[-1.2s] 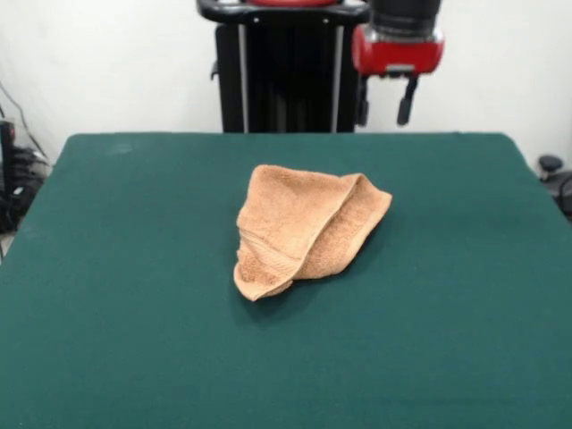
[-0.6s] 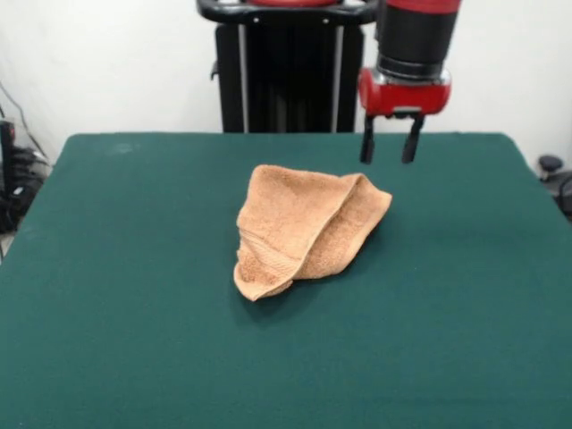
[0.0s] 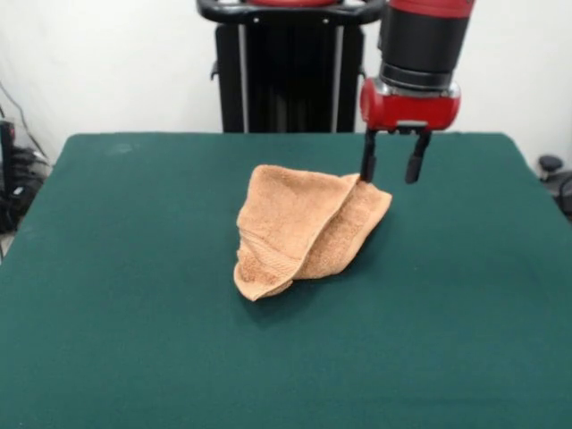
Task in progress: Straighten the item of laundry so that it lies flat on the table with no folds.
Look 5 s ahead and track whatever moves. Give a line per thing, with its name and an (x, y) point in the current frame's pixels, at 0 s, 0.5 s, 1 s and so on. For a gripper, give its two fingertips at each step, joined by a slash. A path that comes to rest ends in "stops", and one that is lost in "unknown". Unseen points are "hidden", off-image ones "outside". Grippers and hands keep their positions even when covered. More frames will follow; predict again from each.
gripper: (411, 180)/(378, 180) (401, 189)/(365, 187) (392, 209)/(355, 207) (350, 231)/(311, 227) (277, 233)/(237, 227) (269, 237)/(226, 230) (297, 240)/(253, 234) (310, 268)/(266, 263) (310, 289)/(269, 285) (311, 300)/(272, 296) (307, 298)/(268, 295)

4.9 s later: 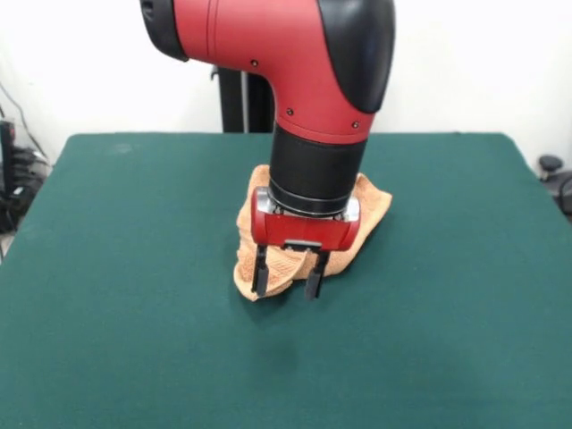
gripper: (309, 300)/(270, 296) (306, 288)/(265, 284) (303, 274)/(260, 269) (301, 275)/(260, 270) (303, 271)/(264, 266) (304, 277)/(266, 272) (305, 292)/(269, 288) (307, 300)/(273, 296) (307, 300)/(273, 297) (290, 300)/(290, 300) (290, 300)/(290, 300)

